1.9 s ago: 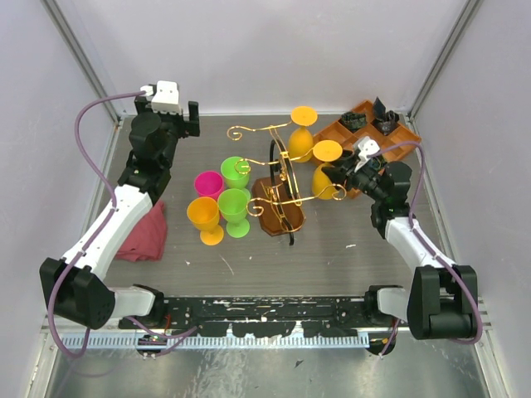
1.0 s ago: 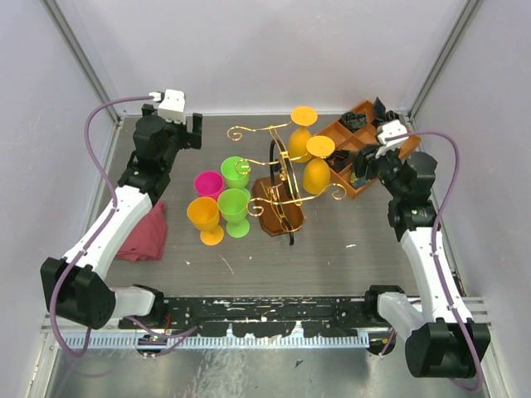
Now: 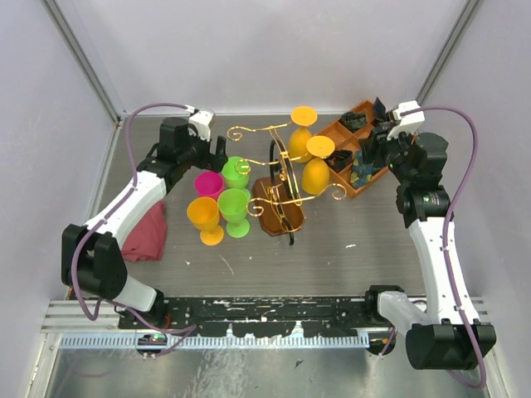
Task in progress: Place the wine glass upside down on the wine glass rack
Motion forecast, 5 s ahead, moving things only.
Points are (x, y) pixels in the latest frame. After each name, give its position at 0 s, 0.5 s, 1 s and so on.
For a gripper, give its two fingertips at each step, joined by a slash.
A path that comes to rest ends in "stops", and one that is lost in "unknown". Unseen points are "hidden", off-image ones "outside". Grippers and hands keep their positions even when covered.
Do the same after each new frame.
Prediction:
green wine glass: (236, 177) (229, 173) (221, 168) (213, 159) (200, 122) (194, 86) (217, 74) (240, 88) (249, 92) (253, 97) (256, 103)
robot's left gripper: (204, 149)/(227, 158) (217, 158)/(225, 161) (220, 158)/(220, 158) (197, 147)/(197, 147) (179, 118)/(179, 118) (170, 75)/(170, 75) (189, 60)/(189, 60) (215, 77)/(215, 77) (223, 79)/(223, 79) (226, 79)/(226, 79) (211, 94)/(234, 108)
robot's right gripper: (361, 139)/(378, 136) (362, 140)/(380, 136) (362, 140)/(379, 137) (361, 136)/(379, 133) (353, 125)/(368, 125) (347, 111)/(360, 113) (314, 93)/(327, 91) (298, 83)/(309, 81) (285, 90)/(294, 89) (280, 92)/(281, 92) (288, 84)/(288, 84)

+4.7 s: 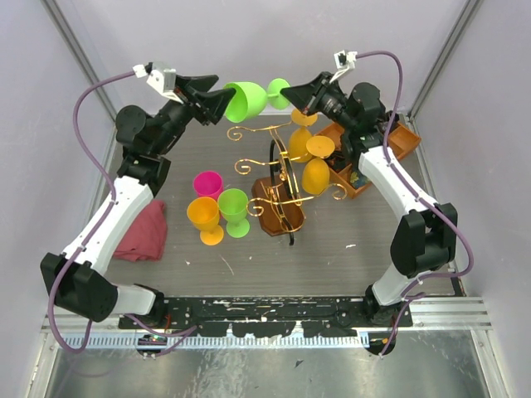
green wine glass: (254, 99) (259, 107) (258, 113) (245, 120) (235, 128) (233, 129) (232, 126) (194, 110) (176, 110) (171, 119) (174, 128)
robot's left gripper: (218, 77)/(234, 88) (202, 103)/(227, 121) (222, 83)/(242, 107) (239, 86)/(254, 109) (248, 95)/(258, 111) (254, 106)/(254, 106) (253, 105)/(253, 105) (205, 83)/(205, 83) (177, 78)/(177, 78) (180, 86)/(180, 86) (169, 95)/(169, 95)
robot's right gripper: (281, 91)/(282, 91) (300, 77)/(300, 77) (283, 85)/(283, 85) (268, 83)/(268, 82) (253, 94)/(254, 93) (251, 100)/(252, 96) (253, 102)/(276, 67) (323, 70)/(360, 53) (415, 104)/(451, 113) (412, 128)/(443, 140) (419, 117)/(452, 131)

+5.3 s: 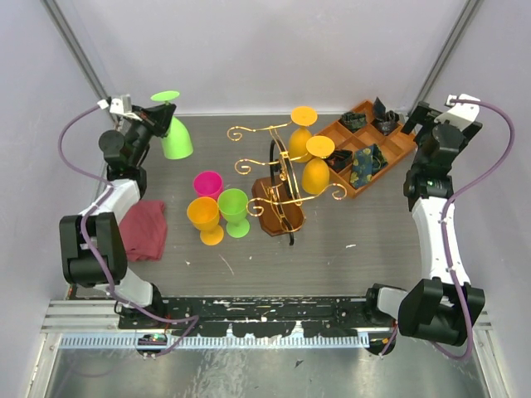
green wine glass: (174, 131) (203, 149) (214, 157) (224, 160) (234, 161) (240, 154) (242, 147) (242, 141) (242, 138) (241, 138) (236, 140)
robot's left gripper: (171, 103)/(171, 103) (207, 125)/(207, 125) (224, 136)/(224, 136) (229, 141)/(229, 141) (242, 142)/(242, 142) (248, 132)/(248, 132) (248, 125)/(248, 125) (246, 121)/(250, 123) (244, 121)/(247, 123) (242, 119)/(242, 119) (234, 121)/(234, 121)

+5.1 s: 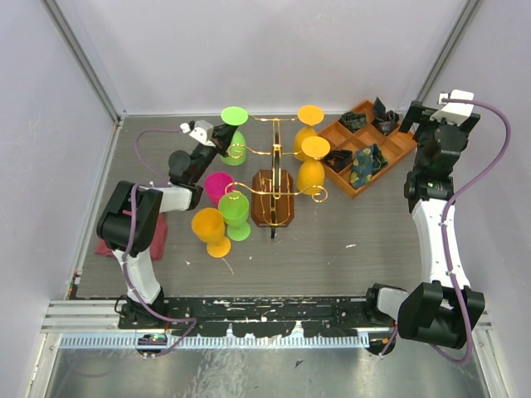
robot's left gripper: (234, 121)/(234, 121) (237, 125)/(239, 126) (233, 125)/(243, 133) (218, 129)/(232, 137) (184, 127)/(203, 134) (187, 156)/(204, 163) (206, 176)/(218, 183) (209, 179)/(212, 181) (204, 173)/(213, 178) (206, 174)/(216, 180) (216, 181)/(216, 181)
robot's right gripper: (416, 109)/(453, 117) (416, 109)/(453, 117) (415, 111)/(451, 119) (413, 112)/(449, 119) (410, 114)/(446, 120) (393, 112)/(426, 119) (370, 118)/(402, 123) (359, 118)/(391, 122) (356, 118)/(388, 120) stops

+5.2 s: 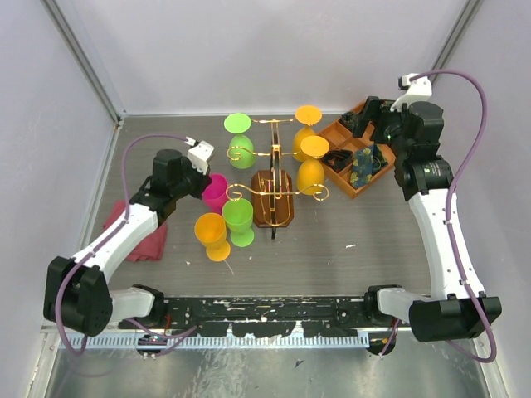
pink wine glass: (217, 194) (184, 146) (197, 102) (226, 104) (231, 106) (236, 106) (248, 94) (245, 110) (242, 126) (240, 130) (238, 134)
robot's left gripper: (210, 179)/(210, 179) (170, 131)/(170, 131) (175, 86)/(175, 86) (203, 87)/(203, 87) (210, 89)/(210, 89) (209, 92)/(218, 97) (189, 124)/(212, 137) (211, 81)/(232, 103) (242, 99)/(254, 119) (249, 105)/(257, 119) (256, 113)/(259, 117)
robot's right gripper: (354, 117)/(386, 119) (344, 112)/(374, 113) (305, 95)/(332, 90) (269, 104)/(292, 97) (262, 101)/(278, 96) (266, 96)/(266, 96) (292, 72)/(293, 72) (288, 84)/(288, 83) (270, 93)/(271, 93) (261, 99)/(262, 99) (258, 102)/(258, 102)

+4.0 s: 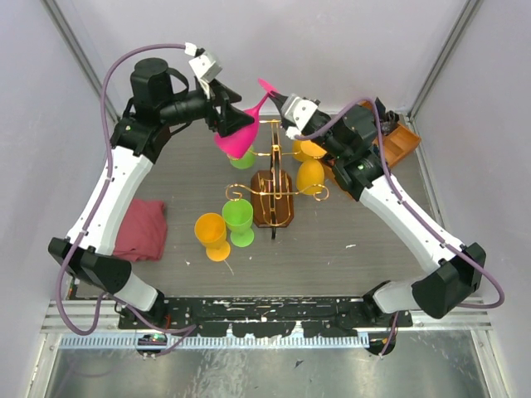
pink wine glass: (241, 127) (240, 130) (238, 134) (236, 138) (220, 138) (189, 143) (196, 164) (216, 178) (231, 184) (242, 176) (242, 169)
robot's left gripper: (242, 99)/(254, 119) (250, 105)/(258, 119) (257, 113)/(258, 117) (257, 117)/(257, 117) (248, 102)/(248, 102) (188, 104)/(188, 104) (198, 146)/(198, 147) (218, 158)/(218, 158) (234, 164)/(234, 164) (246, 159)/(246, 159) (246, 149)/(246, 149)
robot's right gripper: (269, 93)/(270, 93) (261, 99)/(261, 99) (258, 103)/(258, 102) (257, 106)/(257, 105) (261, 106)/(272, 88) (297, 95)/(323, 76) (309, 100)/(337, 85) (309, 103)/(336, 86) (310, 105)/(337, 87) stops

